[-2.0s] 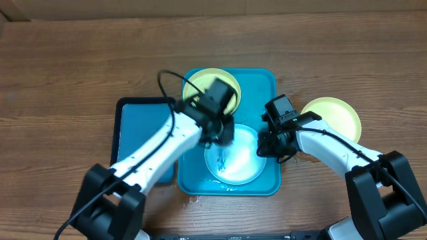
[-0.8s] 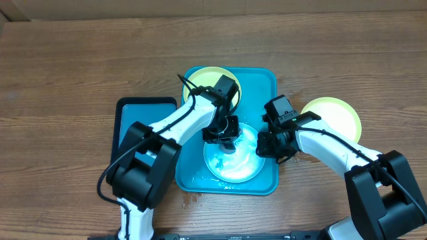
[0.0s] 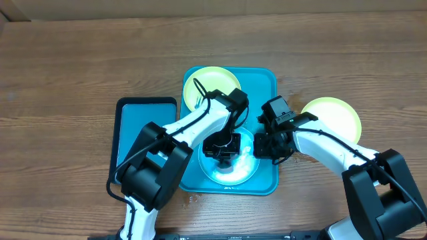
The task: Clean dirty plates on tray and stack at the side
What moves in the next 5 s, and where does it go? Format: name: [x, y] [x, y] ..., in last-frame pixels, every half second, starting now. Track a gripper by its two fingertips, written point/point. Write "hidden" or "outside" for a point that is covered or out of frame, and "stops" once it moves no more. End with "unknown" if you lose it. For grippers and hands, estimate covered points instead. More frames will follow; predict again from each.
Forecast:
light blue plate: [229, 155] [226, 151] [231, 147] [234, 144] [235, 144] [235, 143] [235, 143] [235, 143] [236, 144] [239, 145] [211, 115]
yellow plate: [212, 92] [213, 90] [219, 87] [224, 84] stops
dark green sponge: [225, 162] [206, 152] [229, 155] [244, 159] [218, 153] [240, 148] [230, 152] [208, 146] [185, 146] [157, 156] [157, 152]
large teal tray: [229, 130] [229, 129] [233, 125] [237, 123] stops
robot's left gripper: [222, 161]/[222, 161] [201, 148]/[202, 148] [237, 142]/[238, 142] [240, 161]/[240, 161] [205, 146]/[206, 146] [246, 137]/[246, 137] [239, 155]/[239, 155] [208, 149]/[208, 149] [141, 131]/[141, 130] [143, 150]/[157, 144] [99, 130]/[134, 110]
robot's right gripper: [259, 154]/[259, 154] [257, 151]/[257, 151] [264, 146]/[264, 146] [264, 146]/[264, 146] [264, 146]/[264, 146] [265, 146]/[265, 146] [265, 146]/[265, 146] [265, 146]/[265, 147] [265, 147]/[265, 147] [269, 151]/[269, 151] [256, 116]/[256, 116]

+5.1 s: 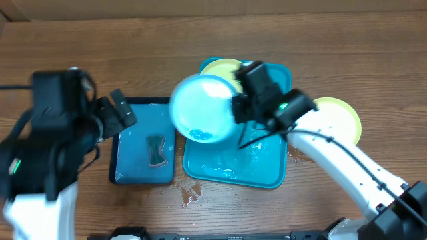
light blue plate: [205, 109] [164, 120] [140, 125] [142, 123] [143, 122] [143, 121] [142, 114] [179, 84] [263, 62] [333, 109] [330, 125]
robot's left gripper: [89, 127]/[127, 105] [74, 139]/[116, 116] stops
robot's right gripper: [241, 104]/[241, 104] [185, 112]/[185, 112] [173, 119]/[173, 119] [176, 117]/[176, 117] [176, 117]/[177, 117] [177, 117]/[177, 117] [181, 108]/[181, 108] [210, 98]/[210, 98] [307, 81]/[307, 81] [362, 142]/[362, 142] [321, 99]/[335, 108]

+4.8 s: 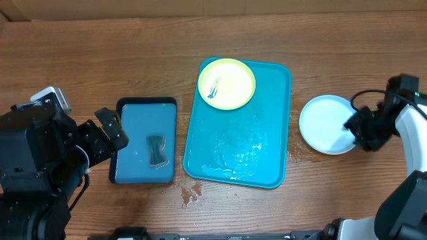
yellow plate: [226, 84] [226, 84] [228, 85] [236, 96] [241, 110] [240, 121] [240, 129] stops
dark green sponge: [157, 151] [157, 151] [157, 151] [157, 151] [157, 151] [157, 151] [157, 151] [157, 154] [155, 149] [150, 129] [153, 102]
robot's left gripper: [74, 138]/[116, 115] [74, 138]/[116, 115] [74, 138]/[116, 115] [74, 138]/[116, 115] [74, 135]/[115, 112] [112, 143]/[150, 131] [148, 156]/[158, 152] [156, 156]/[156, 156] [152, 140]/[152, 140] [149, 139]/[149, 139] [152, 93]/[152, 93]
robot's right gripper: [340, 127]/[351, 139] [265, 71]/[283, 72] [247, 84]/[263, 82] [263, 102]/[263, 102] [272, 118]/[272, 118] [266, 129]/[276, 130] [273, 124]/[287, 125] [275, 128]/[289, 129] [276, 127]/[291, 129] [282, 124]/[298, 128] [267, 126]/[282, 130]

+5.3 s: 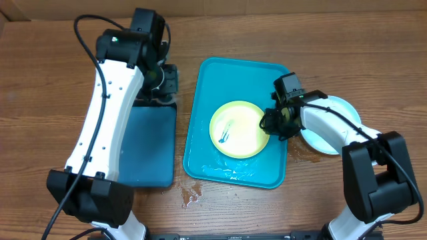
dark green sponge: [164, 98] [226, 113] [232, 135] [231, 130] [241, 136] [237, 141] [232, 134] [250, 127] [214, 124] [163, 120] [153, 142]
robot's left gripper: [167, 93]/[167, 93] [228, 113]/[228, 113] [228, 132]/[228, 132] [222, 128]/[223, 128] [258, 141]/[258, 141] [231, 144]/[231, 144] [215, 124]/[216, 124] [254, 126]/[254, 126] [217, 134]/[217, 134] [159, 114]/[160, 114] [147, 141]/[153, 139]
robot's right gripper: [265, 129]/[270, 130] [265, 131]/[265, 131] [265, 134]/[266, 134] [266, 135]/[266, 135] [267, 135]/[267, 135] [267, 136]/[267, 136] [265, 136]/[265, 136] [266, 135]/[267, 135] [265, 136]/[265, 136] [265, 136]/[265, 136] [268, 140]/[268, 140]

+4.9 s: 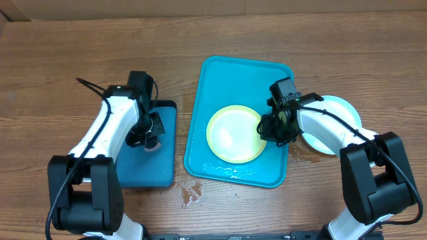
yellow plate: [236, 134] [224, 111] [155, 127] [144, 126] [144, 122] [143, 119] [141, 118] [138, 116] [139, 115] stops
robot's left gripper: [149, 141]/[150, 141] [122, 124]/[156, 110] [92, 116]/[133, 99] [93, 116]/[133, 99] [83, 127]/[124, 106] [16, 176]/[58, 136] stops
robot's right gripper: [266, 138]/[266, 138] [254, 107]/[254, 107] [189, 113]/[189, 113] [178, 117]/[178, 117] [180, 114]/[181, 114] stops

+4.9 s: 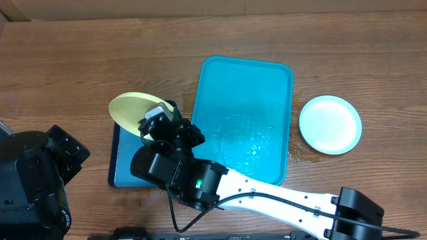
yellow plate: [141, 116] [144, 113] [151, 91] [301, 75] [335, 99] [332, 120] [331, 125] stops
robot's right gripper: [179, 111]/[179, 111] [183, 108]/[183, 108] [184, 96]/[184, 96] [359, 89]/[359, 89] [355, 138]/[355, 138] [340, 122]/[353, 136] [266, 132]/[292, 127] [272, 113]/[301, 98] [319, 130]/[361, 120] [305, 139]/[343, 130] [302, 137]/[339, 127]

